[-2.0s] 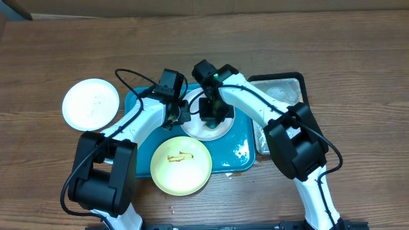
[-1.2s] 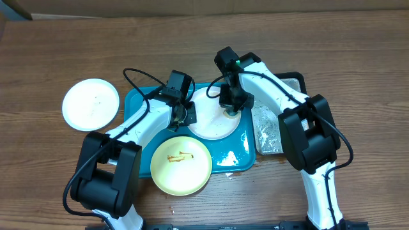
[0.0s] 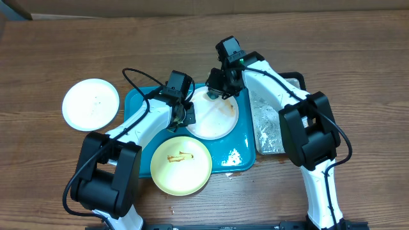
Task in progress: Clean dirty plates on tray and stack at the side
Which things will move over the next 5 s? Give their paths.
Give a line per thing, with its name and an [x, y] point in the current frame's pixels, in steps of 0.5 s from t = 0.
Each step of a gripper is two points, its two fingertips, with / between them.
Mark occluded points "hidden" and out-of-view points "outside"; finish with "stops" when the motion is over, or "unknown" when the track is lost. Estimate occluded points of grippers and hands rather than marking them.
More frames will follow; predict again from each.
pale pink plate: [212, 113] [213, 115] [213, 117] [213, 117] [213, 117] [213, 117] [215, 117] [221, 118] [215, 118] [211, 117] [197, 113]
green and yellow sponge: [214, 93] [234, 92] [232, 93] [210, 105] [201, 116] [215, 115] [233, 111] [245, 112] [255, 97] stops
robot's left gripper: [183, 120]/[184, 120] [184, 120]/[184, 120] [184, 119]/[184, 119] [184, 119]/[185, 119] [184, 119]/[184, 119] [184, 119]/[184, 119] [186, 119]/[186, 119] [192, 120]/[192, 120] [186, 119]/[186, 119] [184, 119]/[184, 119] [172, 103]/[173, 103]
robot's right gripper: [215, 92]/[216, 92] [243, 88]/[244, 88] [240, 90]/[241, 90] [199, 109]/[199, 109] [199, 116]/[199, 116] [215, 112]/[215, 112] [237, 110]/[237, 110] [247, 113]/[247, 113] [260, 90]/[260, 90] [258, 92]/[258, 92] [256, 93]/[256, 93]

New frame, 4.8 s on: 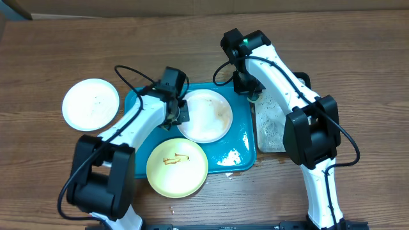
pale pink plate: [204, 116] [187, 109] [165, 105] [140, 101] [123, 84] [122, 76] [122, 67] [134, 65] [148, 70] [174, 86] [158, 90]
green and yellow sponge: [254, 96] [259, 94] [261, 93] [260, 96] [261, 103] [261, 103] [261, 103] [261, 104] [261, 105] [262, 107] [262, 109]
robot's left gripper: [175, 117]/[175, 117] [163, 104]/[163, 104] [139, 103]/[139, 103] [115, 97]/[115, 97] [108, 82]/[108, 82] [113, 64]/[113, 64] [112, 60]/[112, 60] [125, 58]/[125, 58] [137, 67]/[137, 67] [145, 83]/[146, 83] [131, 102]/[131, 102]
robot's right gripper: [256, 93]/[256, 93] [261, 91]/[262, 91] [263, 90]/[263, 90] [261, 93]/[262, 93] [263, 102]/[263, 102] [263, 102]/[263, 102] [263, 102]/[263, 102] [263, 103]/[263, 103] [264, 104]/[264, 104] [265, 107]/[265, 107] [263, 108]/[263, 108]

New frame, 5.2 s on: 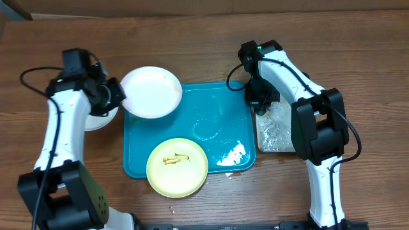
pale pink plate: [151, 92] [116, 95] [86, 110] [89, 108] [93, 107] [95, 104] [97, 101] [97, 97] stops
green and yellow sponge: [261, 109] [262, 112] [262, 113] [262, 114] [263, 115] [263, 116] [263, 116] [263, 116] [263, 113] [263, 101] [264, 96]
robot's left gripper: [121, 99]/[121, 99] [87, 110]/[87, 110] [63, 129]/[63, 129] [71, 132]/[71, 132] [68, 130]/[68, 130] [69, 121]/[69, 121] [72, 126]/[89, 105] [82, 103]/[100, 87] [152, 98]/[161, 97] [164, 112]/[164, 112] [170, 147]/[173, 147]
robot's right gripper: [263, 109]/[263, 109] [263, 112]/[263, 112] [263, 113]/[263, 113] [264, 114]/[264, 114] [264, 115]/[265, 115] [265, 115]/[265, 115] [265, 116]/[265, 116] [264, 115]/[265, 115] [263, 113]/[264, 113] [263, 97]/[264, 97] [267, 93]/[268, 93]

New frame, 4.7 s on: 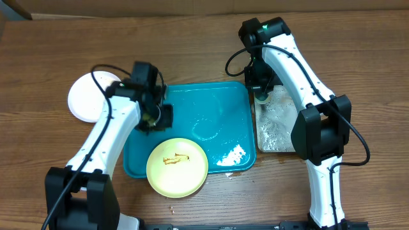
yellow plate: [177, 167] [177, 167] [177, 167] [177, 167] [186, 164] [190, 153] [188, 134] [194, 124] [197, 124] stops
green and yellow sponge: [263, 96] [266, 96] [269, 95] [270, 95] [270, 95] [270, 95] [266, 96] [234, 103] [190, 111] [189, 117] [192, 120]
robot's left gripper: [166, 126]/[166, 126] [160, 146]/[175, 145] [143, 148]/[163, 144] [147, 160]/[165, 156] [156, 166]/[165, 163] [162, 158]/[162, 158] [158, 132]/[158, 132] [169, 128]/[169, 128] [170, 128]/[170, 128] stops
robot's right gripper: [263, 94]/[264, 94] [271, 92]/[272, 92] [273, 92]/[273, 92] [273, 92]/[273, 92] [272, 92]/[273, 92] [272, 92]/[273, 92] [269, 94]/[270, 94] [236, 105]/[236, 105] [188, 116]/[188, 116] [188, 119]/[188, 119] [193, 121]/[194, 121]

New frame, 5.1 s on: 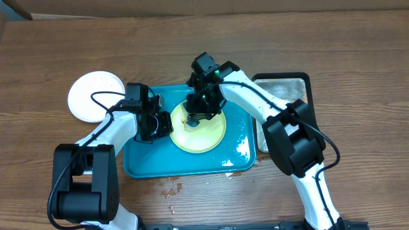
yellow plate: [198, 126] [202, 128] [203, 128] [206, 127] [207, 129] [208, 129] [214, 131] [217, 133] [216, 129] [210, 130] [207, 131]
green and yellow sponge: [192, 120] [190, 127] [197, 125] [219, 118] [212, 125] [204, 124] [215, 114] [227, 117] [233, 119] [229, 124] [222, 130]
robot's left gripper: [171, 131]/[171, 131] [175, 132]/[175, 132] [176, 133]/[176, 133] [180, 133]/[180, 133] [180, 134]/[180, 134] [182, 134]/[182, 134] [187, 135]/[187, 135] [189, 134]/[189, 134] [187, 131]/[187, 131] [182, 129]/[182, 129] [179, 129]/[179, 129]
robot's right gripper: [190, 120]/[191, 120] [188, 128]/[188, 128] [193, 127]/[193, 127] [225, 115]/[226, 115] [208, 127]/[208, 127] [198, 119]/[199, 119] [216, 113]/[216, 113] [231, 116]/[231, 116] [238, 118]/[238, 118] [232, 122]/[232, 122] [221, 131]/[222, 131]

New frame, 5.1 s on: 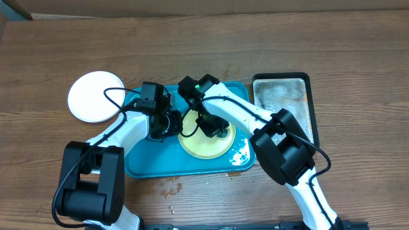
yellow plate: [206, 131] [206, 128] [206, 127] [206, 127] [206, 126] [206, 125] [211, 121] [204, 123] [200, 124] [188, 105] [162, 110]
green and yellow sponge: [221, 131] [199, 135] [199, 130] [190, 128] [199, 136] [227, 125] [231, 118] [240, 93] [246, 95] [268, 91] [267, 92]
robot's left gripper: [179, 129]/[179, 129] [178, 128]/[178, 128] [178, 128]/[178, 128] [178, 128]/[178, 128] [178, 128]/[178, 128] [178, 128]/[178, 128] [182, 128]/[182, 128] [176, 128]/[176, 128] [172, 130]/[172, 130] [158, 109]/[158, 109] [134, 110]/[134, 110]
robot's right gripper: [221, 131]/[221, 131] [197, 136]/[197, 136] [198, 130]/[199, 130] [189, 129]/[189, 129] [199, 136]/[200, 136] [231, 124]/[232, 124] [237, 115]/[237, 115] [248, 89]/[248, 89] [256, 93]/[256, 93] [275, 90]/[275, 90] [271, 90]/[271, 90]

